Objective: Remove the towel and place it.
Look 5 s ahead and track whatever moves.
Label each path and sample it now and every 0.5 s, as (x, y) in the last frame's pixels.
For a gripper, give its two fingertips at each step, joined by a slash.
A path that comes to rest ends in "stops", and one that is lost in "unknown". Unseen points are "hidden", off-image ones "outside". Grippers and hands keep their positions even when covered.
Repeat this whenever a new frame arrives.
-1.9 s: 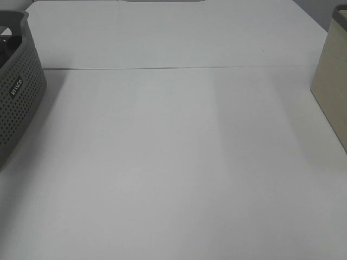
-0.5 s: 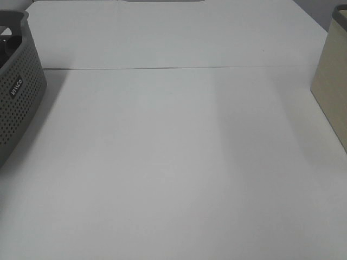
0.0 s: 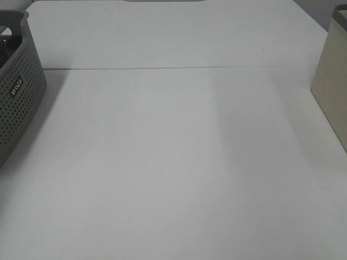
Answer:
dark grey towel: (8, 49) (8, 49) (8, 50) (6, 48) (16, 51) (66, 53) (112, 53) (117, 55) (120, 55) (128, 61) (130, 65)
right gripper: outside outside outside outside outside outside (242, 85)/(274, 62) (193, 80)/(219, 59) (163, 111)/(187, 90) (171, 104)/(181, 95) (175, 106)/(179, 102)

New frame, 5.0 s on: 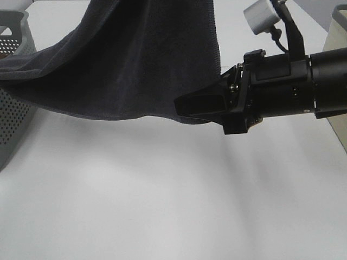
dark grey towel: (130, 65) (131, 65) (136, 58) (148, 38) (206, 68) (212, 59) (190, 53) (170, 50) (158, 46) (168, 40) (178, 43)
right gripper: (175, 106)/(179, 102) (181, 106)/(184, 102) (196, 92)/(198, 88) (237, 44)/(238, 40) outside outside outside outside outside outside outside

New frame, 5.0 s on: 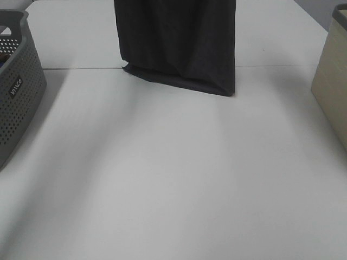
dark grey towel: (178, 43) (177, 47) (169, 52) (161, 57) (157, 66) (166, 102) (170, 137) (167, 158) (165, 176) (163, 183) (162, 184)
left gripper: outside outside outside outside (35, 44)/(40, 39) (28, 111)/(34, 106) (23, 160)/(30, 154) (21, 209)/(28, 203) outside outside outside
right gripper: outside outside outside outside (248, 36)/(252, 38) (279, 77)/(284, 80) (298, 132)/(303, 136) (304, 174)/(309, 179) (299, 203)/(304, 207) (297, 236)/(303, 240) outside

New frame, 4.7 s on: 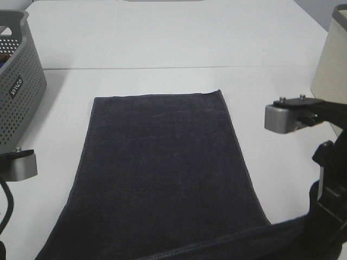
left gripper: outside outside outside outside outside outside outside (95, 131)/(130, 142) (86, 110)/(118, 116) (72, 99)/(102, 99) (76, 105)/(104, 103)
right gripper: (298, 255)/(304, 258) outside outside outside outside outside outside (252, 110)/(287, 114) (244, 93)/(276, 97) (225, 86)/(253, 87) (214, 96)/(238, 100)

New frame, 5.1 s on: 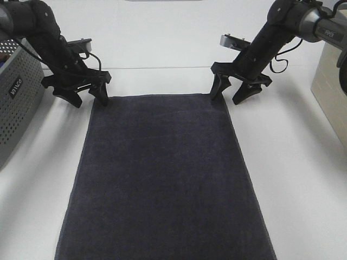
dark grey towel: (164, 183) (164, 183) (164, 183) (164, 183) (167, 182) (166, 172) (166, 166) (166, 165) (166, 164) (166, 166) (166, 168)
left gripper: (78, 107)/(105, 106) (82, 107)/(109, 104) (98, 107)/(116, 105) (114, 107)/(121, 106) (115, 104)/(119, 104) (117, 80)/(121, 78) (118, 64)/(122, 62) (117, 59)/(122, 56) (117, 56)/(122, 53) (119, 65)/(125, 61) (118, 70)/(129, 65)
right gripper: (212, 100)/(235, 104) (214, 96)/(236, 103) (210, 99)/(224, 103) (207, 103)/(212, 103) (211, 99)/(214, 98) (212, 80)/(216, 80) (212, 66)/(216, 67) (211, 61)/(215, 63) (210, 56)/(214, 60) (207, 60)/(211, 64) (200, 61)/(208, 67)

